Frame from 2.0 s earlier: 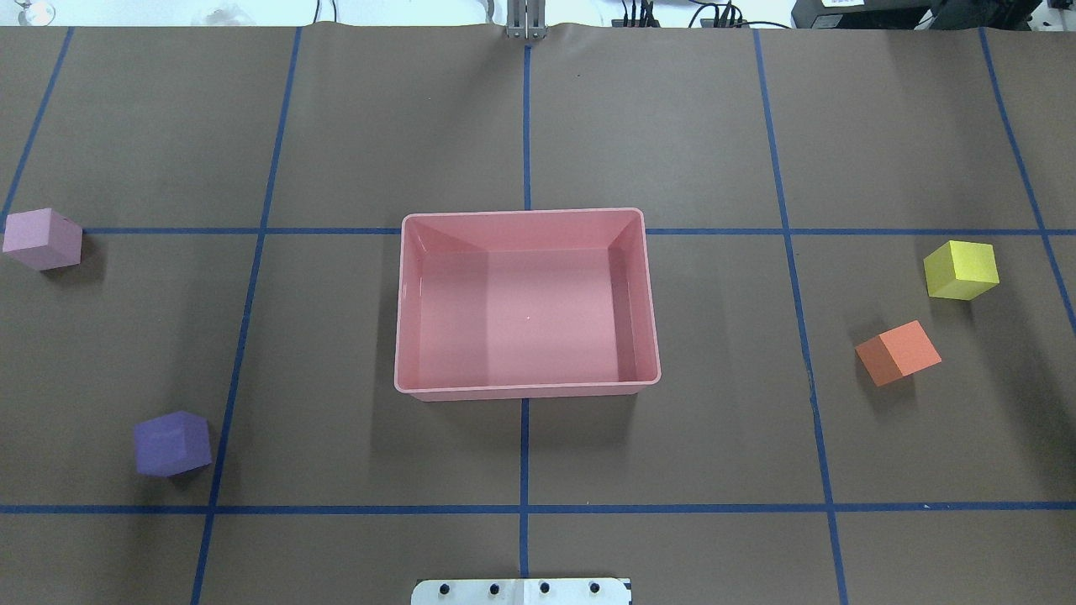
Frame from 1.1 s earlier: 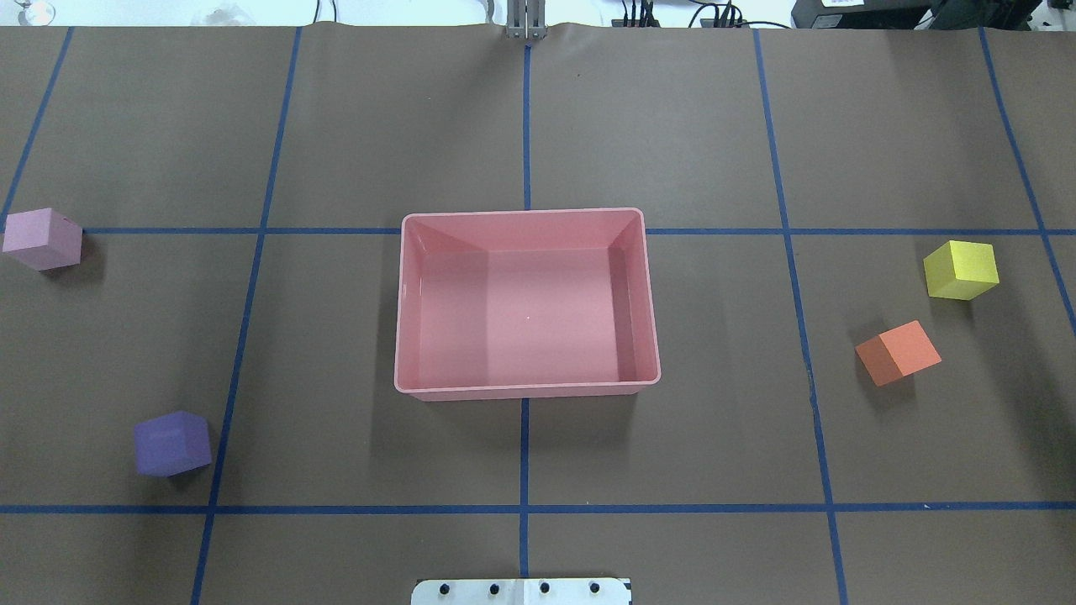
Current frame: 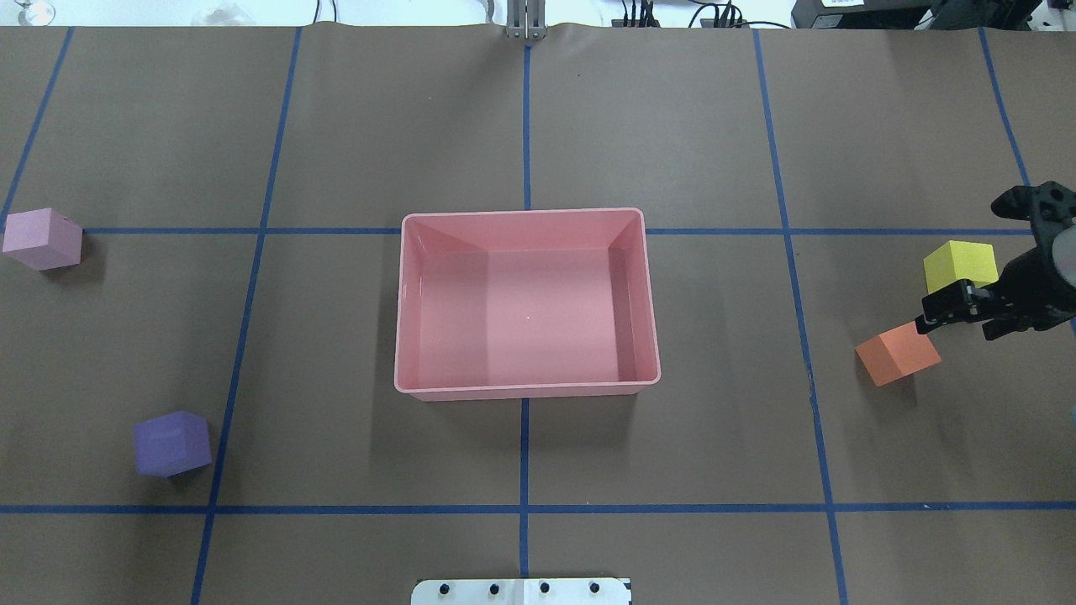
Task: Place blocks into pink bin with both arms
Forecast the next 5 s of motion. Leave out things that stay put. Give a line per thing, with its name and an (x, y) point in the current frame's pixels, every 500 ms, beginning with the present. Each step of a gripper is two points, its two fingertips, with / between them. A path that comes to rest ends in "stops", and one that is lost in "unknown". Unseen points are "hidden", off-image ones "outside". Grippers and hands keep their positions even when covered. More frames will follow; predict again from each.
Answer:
orange block: (898, 353) (898, 353) (898, 353) (896, 353) (891, 351) (837, 310) (753, 290) (664, 299) (575, 307) (559, 317) (552, 328)
robot's left gripper: outside outside outside outside outside outside/(17, 287) (90, 375)/(157, 346) (147, 427)/(214, 400) (145, 433)/(213, 407) (127, 443)/(196, 416) (131, 450)/(197, 425)
robot's right gripper: (923, 325)/(986, 331) (897, 354)/(960, 350) (888, 367)/(948, 353) (884, 369)/(942, 352) (885, 367)/(933, 353) (841, 330)/(880, 323) (692, 253)/(735, 259) (567, 269)/(611, 279) (546, 308)/(589, 316) (540, 319)/(583, 327) (535, 309)/(597, 320)

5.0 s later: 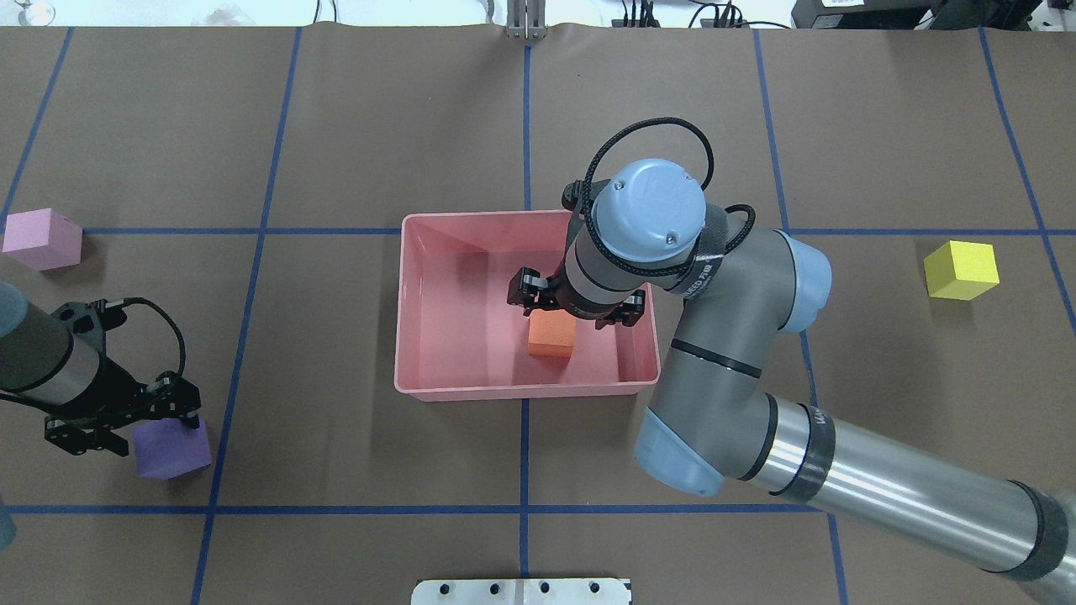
purple block: (173, 444) (181, 451) (236, 377) (382, 242) (445, 239) (456, 270) (445, 277) stops
yellow block: (960, 271) hidden (960, 271) (960, 271) (960, 271) (960, 271) (960, 271) (960, 271) (941, 256) (814, 192) (584, 270)
robot's left gripper: (131, 450)/(197, 425) (158, 450)/(202, 433) (213, 380)/(254, 356) (360, 249)/(397, 220) (426, 252)/(461, 226) (435, 278)/(471, 253) (433, 280)/(484, 246) (436, 276)/(491, 239) (389, 218)/(448, 175) (166, 268)/(237, 245) outside/(45, 265)
robot's right gripper: (535, 308)/(598, 320) (676, 233)/(744, 254) (881, 221)/(946, 225) (948, 234)/(1012, 227) (962, 240)/(1026, 229) (972, 248)/(1036, 238) (950, 247)/(1012, 247) (933, 261)/(993, 264) (923, 256)/(961, 257) (789, 177)/(834, 186) (565, 251)/(611, 268)

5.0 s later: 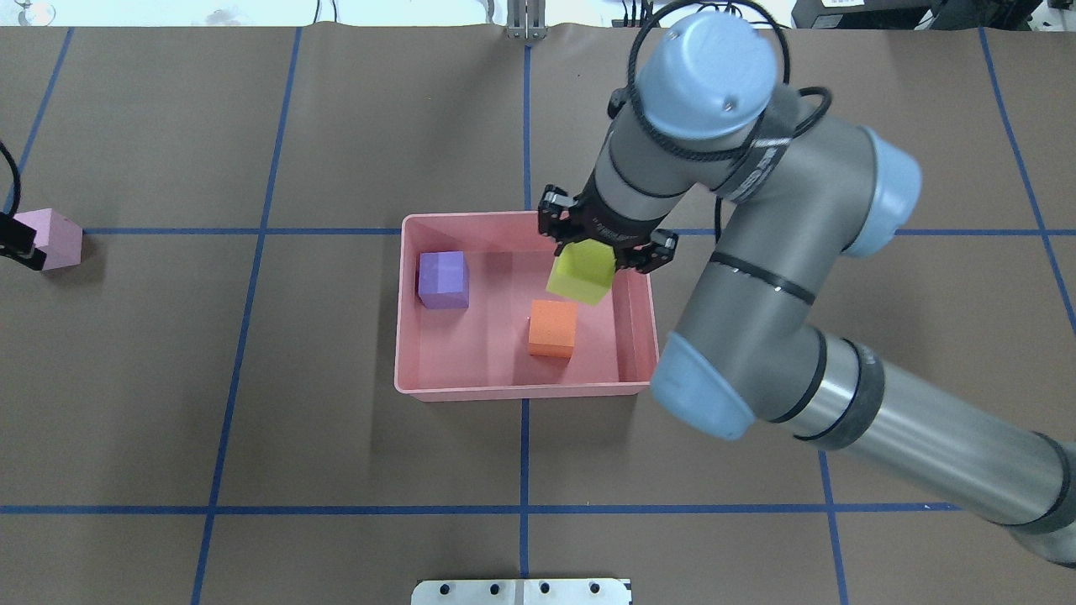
yellow block: (582, 271) (493, 326) (481, 339) (488, 333) (498, 312) stops
light pink block: (42, 239) (42, 239) (42, 239) (42, 239) (42, 239) (69, 221) (191, 204) (427, 245) (488, 281) (472, 315) (455, 348)
robot's left gripper: outside/(43, 265) outside/(2, 254) outside/(21, 239) outside/(36, 227) (5, 249)/(68, 236) (40, 256)/(85, 246) (173, 202)/(208, 182) (429, 245)/(465, 216) (492, 336)/(528, 307) (435, 366)/(470, 339) (421, 368)/(476, 323)
robot's right gripper: (563, 252)/(609, 269) (475, 307)/(517, 326) (463, 326)/(504, 344) (453, 318)/(517, 347) (498, 284)/(561, 315) (568, 232)/(629, 270) (695, 190)/(758, 226) (799, 197)/(866, 217) (815, 201)/(883, 218) stops

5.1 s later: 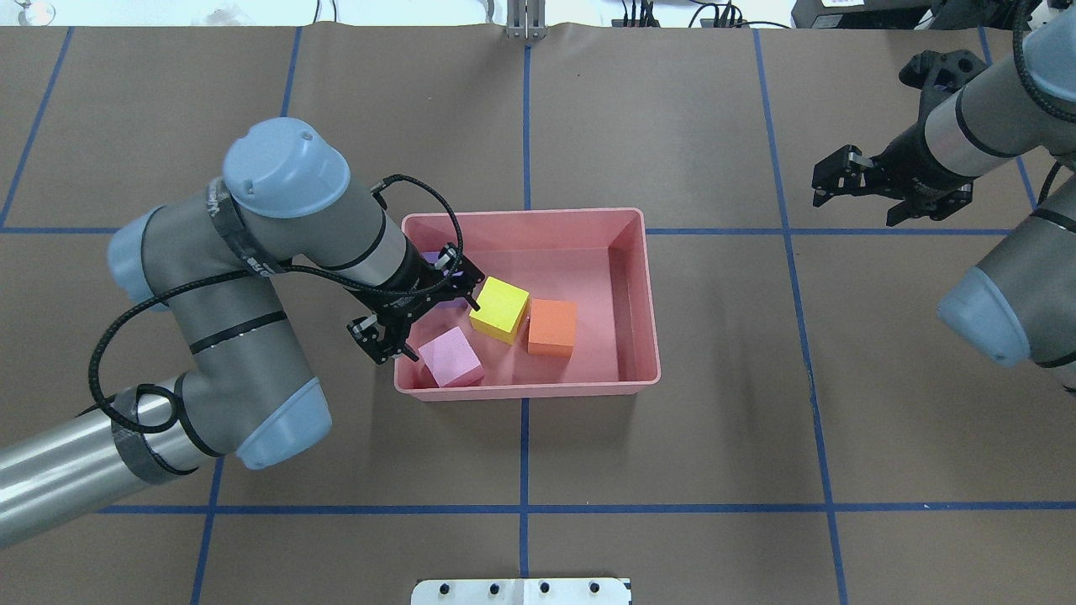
robot's left gripper: (417, 352)/(472, 306) (299, 293)/(362, 250) (26, 275)/(99, 266) outside outside outside outside outside outside outside outside
robot's right gripper: (820, 201)/(888, 218) (899, 194)/(970, 205) (1035, 201)/outside outside outside outside outside outside outside outside outside

